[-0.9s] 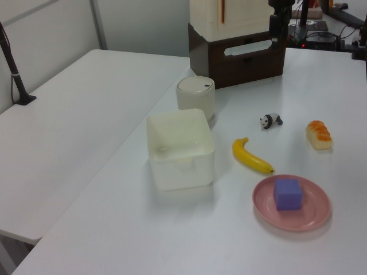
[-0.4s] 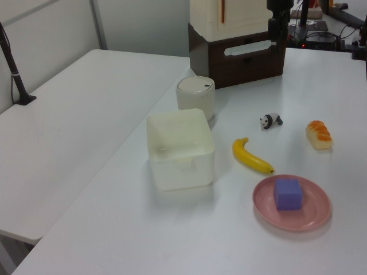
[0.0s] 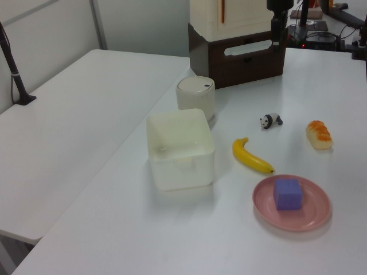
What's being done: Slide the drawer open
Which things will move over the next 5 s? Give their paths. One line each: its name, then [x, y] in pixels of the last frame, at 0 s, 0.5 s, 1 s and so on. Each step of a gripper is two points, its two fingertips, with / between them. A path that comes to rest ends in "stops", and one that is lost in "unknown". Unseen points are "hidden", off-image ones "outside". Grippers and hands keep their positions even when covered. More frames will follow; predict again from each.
gripper: [281, 39]/[277, 51] [271, 37]/[276, 48] [254, 40]/[261, 54] [249, 45]/[255, 60] [250, 49]/[255, 62] [249, 47]/[254, 59] [249, 45]/[255, 58] [250, 48]/[254, 58] [249, 49]/[252, 57] [250, 52]/[251, 54] [250, 52]/[251, 54]

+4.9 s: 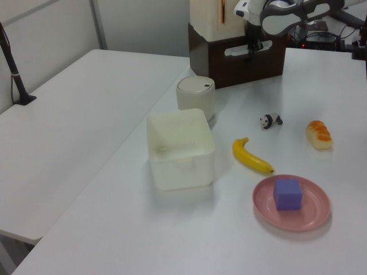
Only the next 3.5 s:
dark brown drawer with white handle: [248, 49] [250, 51] [252, 54] stops
gripper: [250, 52]/[251, 54] [253, 55]/[254, 57] [258, 59]/[259, 61] [259, 61]/[260, 63] [254, 53]/[261, 68] [256, 56]/[260, 71] [270, 45]/[264, 57] [277, 46]/[269, 58]

